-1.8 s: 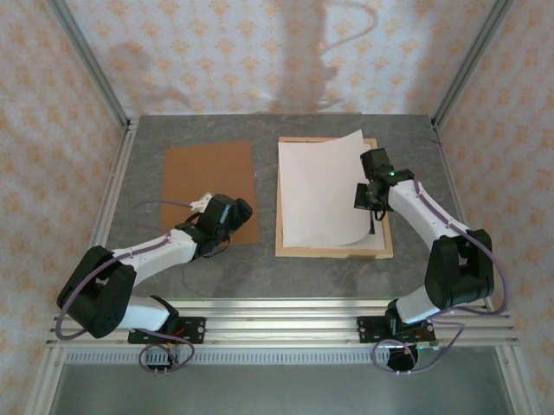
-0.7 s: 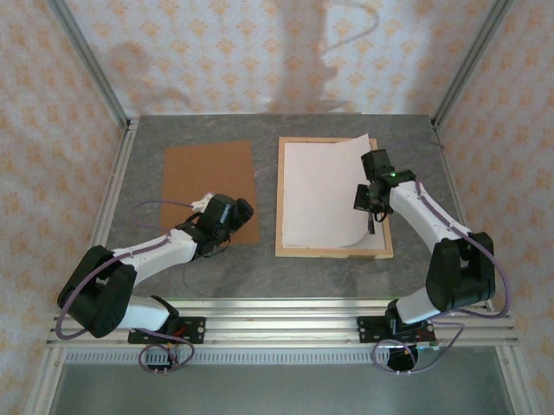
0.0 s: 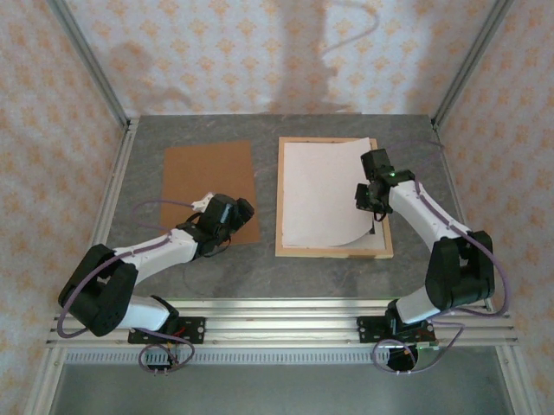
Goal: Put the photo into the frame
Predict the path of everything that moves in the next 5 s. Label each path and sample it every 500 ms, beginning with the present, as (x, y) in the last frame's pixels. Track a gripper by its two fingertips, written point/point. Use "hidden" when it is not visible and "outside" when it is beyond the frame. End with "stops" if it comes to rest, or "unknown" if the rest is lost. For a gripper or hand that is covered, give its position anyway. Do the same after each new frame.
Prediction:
brown backing board: (209, 195) (209, 195) (209, 195) (209, 195) (209, 195) (209, 195) (214, 195) (232, 194) (239, 196) (244, 196) (246, 195)
robot's left gripper: (226, 227)/(246, 208) (226, 228)/(246, 209) (205, 219)/(225, 198) (152, 223)/(170, 199) (157, 234)/(177, 213) (158, 234)/(179, 214) (165, 232)/(187, 215) (185, 233)/(207, 217) (190, 233)/(213, 217) (193, 233)/(217, 217) (199, 235)/(223, 220)
robot's right gripper: (364, 204)/(372, 205) (358, 202)/(389, 207) (317, 198)/(346, 204) (243, 206)/(271, 206) (234, 206)/(262, 206) (229, 209)/(254, 210) (233, 211)/(258, 211) (250, 208)/(276, 207) (258, 214)/(285, 212) (268, 208)/(298, 207) (276, 195)/(301, 197)

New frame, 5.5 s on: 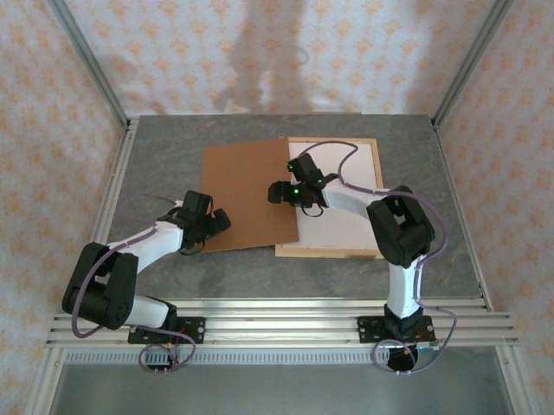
white photo sheet: (332, 194) (332, 194) (332, 194) (332, 194) (332, 194) (332, 194) (332, 194) (332, 194) (331, 193) (328, 193) (315, 194)
brown backing board: (248, 194) (247, 192) (247, 189) (245, 188) (244, 186) (262, 178) (308, 162) (354, 146) (381, 136) (378, 138) (360, 142)
wooden picture frame: (332, 196) (332, 196) (332, 196) (332, 196) (332, 196) (332, 196) (332, 196) (332, 196) (331, 196) (328, 196) (314, 196)
robot's left gripper: (198, 236)/(223, 222) (199, 235)/(224, 221) (199, 234)/(224, 220) (197, 233)/(222, 219) (198, 232)/(222, 218) (199, 229)/(224, 215) (225, 208)/(252, 199) (267, 212)/(285, 211) (268, 213)/(281, 212) (269, 214)/(282, 213) (243, 211)/(248, 210)
robot's right gripper: (272, 197)/(292, 199) (271, 192)/(289, 196) (275, 188)/(284, 192) (268, 187)/(278, 192) (267, 191)/(274, 195) (273, 190)/(273, 191) (348, 159)/(348, 159) (381, 168)/(381, 168) (380, 169)/(381, 169) (379, 171)/(379, 171) (369, 173)/(370, 174)

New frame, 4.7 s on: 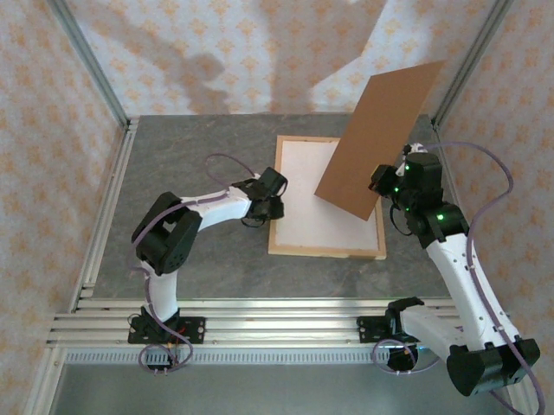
white photo sheet: (327, 193) (306, 194) (285, 196) (281, 196) (281, 196) (281, 196) (280, 196) (276, 196) stops
brown backing board: (377, 138) (349, 144) (321, 149) (294, 167) (283, 180) (279, 187) (277, 188) stops
wooden picture frame: (327, 195) (306, 197) (285, 199) (280, 199) (280, 199) (280, 199) (279, 199) (276, 198) stops
robot's left gripper: (269, 212)/(277, 211) (235, 215)/(239, 214) (223, 218)/(234, 215) (200, 214)/(222, 202) (207, 222)/(228, 208) (213, 224)/(233, 210) (216, 222)/(235, 209) (217, 223)/(235, 209) (221, 222)/(240, 209) stops
robot's right gripper: (378, 171)/(379, 171) (361, 172)/(361, 173) (341, 171)/(341, 171) (322, 180)/(322, 180) (311, 193)/(311, 193) (308, 198)/(308, 198) (308, 199)/(309, 199) (307, 202)/(307, 202) (307, 203)/(307, 203) (307, 201)/(308, 202) (308, 198)/(309, 199)

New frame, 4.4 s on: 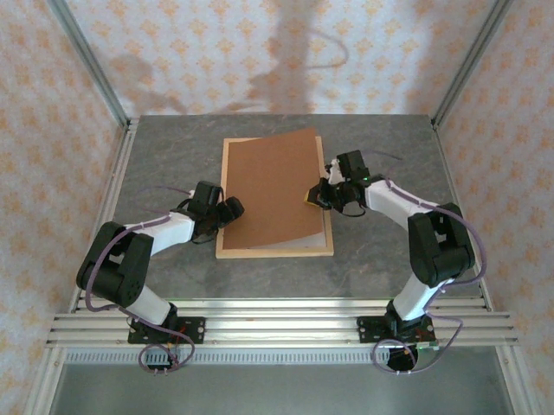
robot's right gripper: (307, 202)/(308, 202) (308, 200)/(309, 200) (310, 200)/(314, 201) (312, 200)/(318, 202) (314, 201)/(322, 202) (317, 203)/(326, 204) (320, 205)/(330, 206) (319, 205)/(330, 206) (317, 205)/(331, 206) (319, 204)/(338, 205) (330, 211)/(349, 214)

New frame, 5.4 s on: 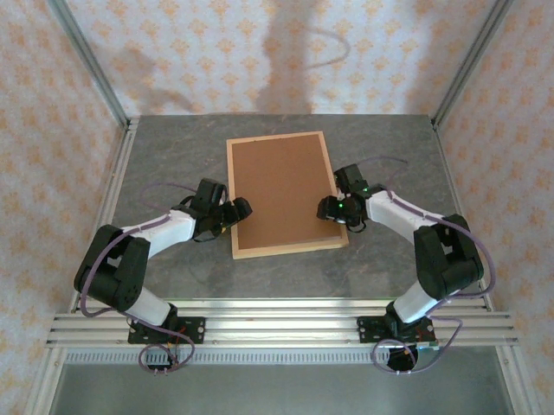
brown backing board: (283, 191) (280, 190) (280, 190) (280, 190) (280, 190) (283, 200) (284, 202) stops
wooden picture frame: (283, 193) (280, 193) (280, 192) (280, 192) (280, 192) (283, 202) (284, 204) stops
robot's left gripper: (229, 223)/(248, 211) (228, 223)/(247, 211) (228, 223)/(248, 211) (220, 212)/(240, 204) (224, 211)/(236, 206) (230, 218)/(238, 215) (220, 210)/(241, 204) (222, 212)/(237, 208) (226, 212)/(237, 209) (227, 212)/(238, 209) (230, 212)/(241, 209)
robot's right gripper: (322, 214)/(339, 218) (326, 214)/(333, 216) (322, 205)/(343, 210) (330, 207)/(348, 210) (332, 208)/(338, 209) (336, 224)/(341, 225) (330, 192)/(340, 194) (334, 172)/(345, 174) (333, 170)/(343, 172) (331, 171)/(341, 172) (327, 173)/(339, 174)

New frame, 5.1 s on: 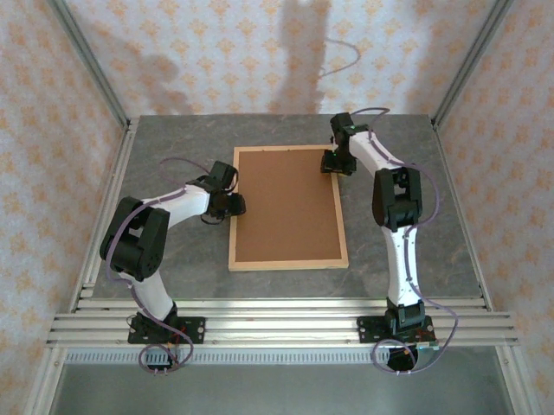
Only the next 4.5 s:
robot's right gripper: (325, 174)/(337, 175) (326, 173)/(339, 174) (341, 178)/(354, 180) (343, 202)/(357, 205) (339, 202)/(353, 204) (336, 205)/(349, 208) (330, 207)/(344, 209) (329, 207)/(343, 209) (335, 200)/(350, 203) (346, 230)/(361, 233)

